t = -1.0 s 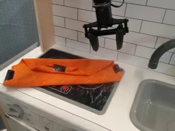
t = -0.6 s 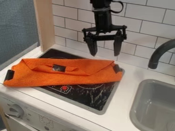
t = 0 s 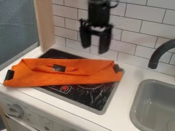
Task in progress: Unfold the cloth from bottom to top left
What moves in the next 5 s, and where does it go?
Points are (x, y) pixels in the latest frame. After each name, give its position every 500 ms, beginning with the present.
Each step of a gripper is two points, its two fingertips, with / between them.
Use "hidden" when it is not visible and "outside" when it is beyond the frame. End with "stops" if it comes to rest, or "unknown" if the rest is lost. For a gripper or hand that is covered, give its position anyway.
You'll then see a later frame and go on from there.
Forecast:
orange cloth: (63, 72) (63, 72) (63, 72) (63, 72) (63, 72) (63, 72) (63, 72) (63, 72) (64, 70) (65, 68) (66, 66)
black robot gripper: (86, 48)/(102, 54) (73, 52)/(84, 59) (66, 59)/(76, 65) (62, 64)/(72, 70) (64, 67)/(72, 71) (68, 68)/(72, 71) (69, 68)/(71, 70) (66, 65)/(69, 67) (69, 57)/(71, 58) (73, 47)/(75, 49) (76, 38)/(78, 39)

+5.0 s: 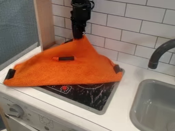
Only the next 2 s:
black robot gripper: (76, 38)/(78, 39) (76, 45)/(78, 47) (73, 46)/(79, 50) (74, 45)/(82, 52) (75, 43)/(83, 51)

